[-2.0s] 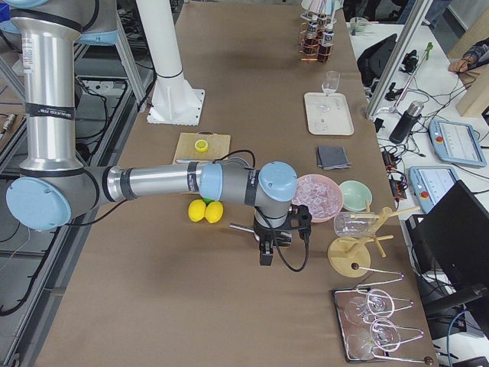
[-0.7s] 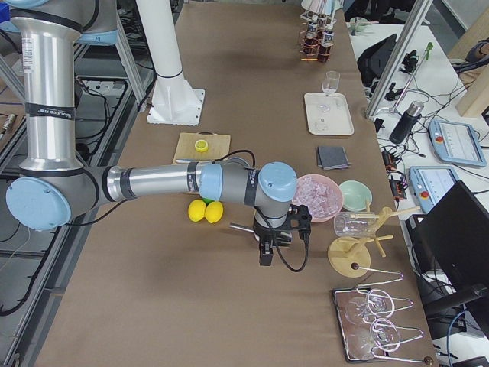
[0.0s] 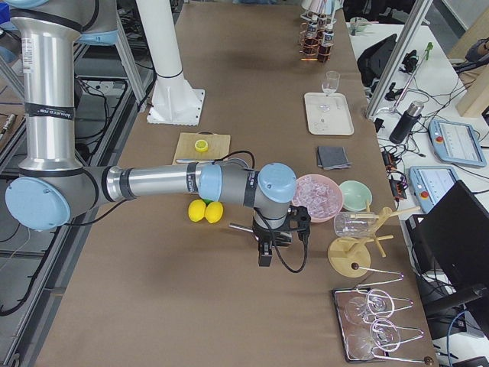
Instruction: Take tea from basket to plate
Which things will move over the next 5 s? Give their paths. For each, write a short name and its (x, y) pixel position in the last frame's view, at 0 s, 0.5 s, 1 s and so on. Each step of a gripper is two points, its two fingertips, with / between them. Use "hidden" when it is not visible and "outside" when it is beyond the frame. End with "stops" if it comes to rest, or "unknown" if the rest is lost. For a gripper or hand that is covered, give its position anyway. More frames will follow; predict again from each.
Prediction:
copper wire basket: (316, 41) (316, 41) (316, 41) (316, 41) (316, 41) (316, 41) (315, 41) (313, 39) (308, 35) (290, 40) (275, 49)
tea bottle: (325, 44) (325, 44) (325, 44) (325, 44) (325, 44) (325, 44) (325, 43) (323, 42) (320, 37) (302, 43) (287, 53)
tea bottle: (310, 37) (310, 37) (310, 37) (310, 37) (310, 37) (310, 37) (309, 35) (307, 32) (301, 28) (283, 32) (268, 42)
tea bottle: (321, 31) (321, 31) (321, 31) (321, 31) (321, 31) (321, 31) (320, 30) (318, 28) (313, 22) (297, 27) (283, 35)
robot's left gripper: outside outside outside outside outside outside outside outside outside outside (282, 5)/(278, 5)
robot's right gripper: (262, 234)/(262, 262) (261, 235)/(261, 262) (261, 234)/(262, 262) (262, 233)/(262, 261) (262, 233)/(262, 261) (262, 234)/(262, 261) (262, 234)/(262, 261) (262, 233)/(263, 261) (263, 231)/(264, 258) (265, 221)/(267, 248) (268, 206)/(273, 231)

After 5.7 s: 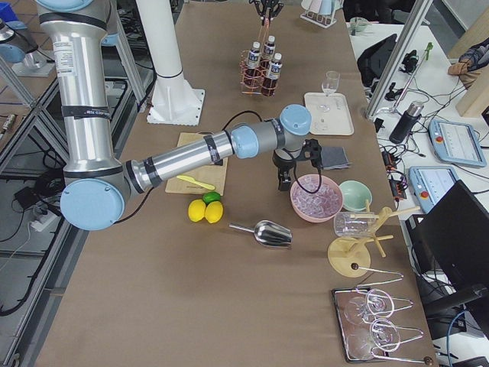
copper wire basket: (260, 71) (260, 80) (260, 89) (260, 93) (260, 96) stops
tea bottle: (271, 76) hidden hidden hidden hidden (273, 102) (273, 102) (272, 102) (272, 102) (282, 93) (293, 84)
tea bottle: (252, 65) (252, 73) (252, 81) (252, 85) (253, 89) (253, 93) (253, 93) (253, 93) (253, 93) hidden hidden
tea bottle: (267, 57) (267, 65) (267, 72) (267, 77) (267, 81) stops
robot's left gripper: (267, 26)/(263, 26) (264, 36)/(260, 36) (267, 44)/(263, 44) (266, 51)/(262, 51) (269, 56)/(264, 55) stops
robot's right gripper: (278, 166)/(281, 188) (283, 136)/(283, 156) (281, 117)/(279, 135) (282, 99)/(275, 116) (286, 85)/(277, 99) (286, 82)/(278, 94) (283, 82)/(276, 92) (279, 84)/(274, 92) (276, 85)/(273, 89) (280, 73)/(276, 78) (293, 59)/(289, 63)

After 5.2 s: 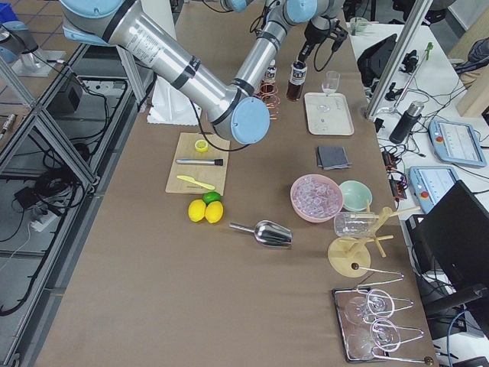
copper wire basket: (261, 99) (261, 99) (261, 99) (261, 99) (264, 91) (270, 78) (273, 63) (280, 50) (292, 42) (304, 41) (311, 41)
tea bottle: (296, 81) (314, 88) (322, 97) (328, 106) stops
tea bottle: hidden hidden hidden hidden hidden (262, 67) (264, 56) (272, 44) (284, 36) (297, 35) (305, 36)
tea bottle: (267, 83) hidden hidden hidden hidden (277, 57) (277, 48) (285, 37) (298, 30) (311, 30) (318, 31)
robot's left gripper: (268, 55)/(263, 55) (268, 55)/(263, 55) (268, 55)/(263, 55) (268, 55)/(264, 55) (268, 49)/(263, 49) (273, 32)/(268, 32) (276, 18)/(272, 19) (286, 1)/(282, 2) outside outside (323, 1)/(319, 2)
robot's right gripper: (302, 61)/(299, 66) (327, 75)/(324, 80) (335, 88)/(333, 94) (336, 93)/(335, 97) (334, 92)/(334, 97) (332, 92)/(332, 97) (335, 78)/(334, 90) (326, 75)/(324, 89) (295, 109)/(295, 126) (265, 181)/(268, 206) (240, 229)/(242, 260)

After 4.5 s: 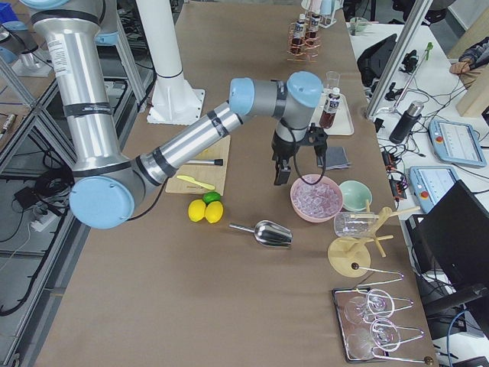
copper wire basket: (304, 41) (311, 41) stops
tea bottle: (298, 35) (305, 36) (309, 37) stops
tea bottle: (312, 30) (318, 31) (322, 33) stops
robot's left gripper: outside (323, 1)/(319, 2) outside/(321, 1) outside outside outside outside outside outside/(287, 5) outside outside
robot's right gripper: (263, 185)/(266, 210) (239, 230)/(242, 261) (223, 256)/(224, 288) (222, 257)/(223, 290) (221, 258)/(222, 291) (218, 259)/(218, 292) (216, 261)/(215, 294) stops

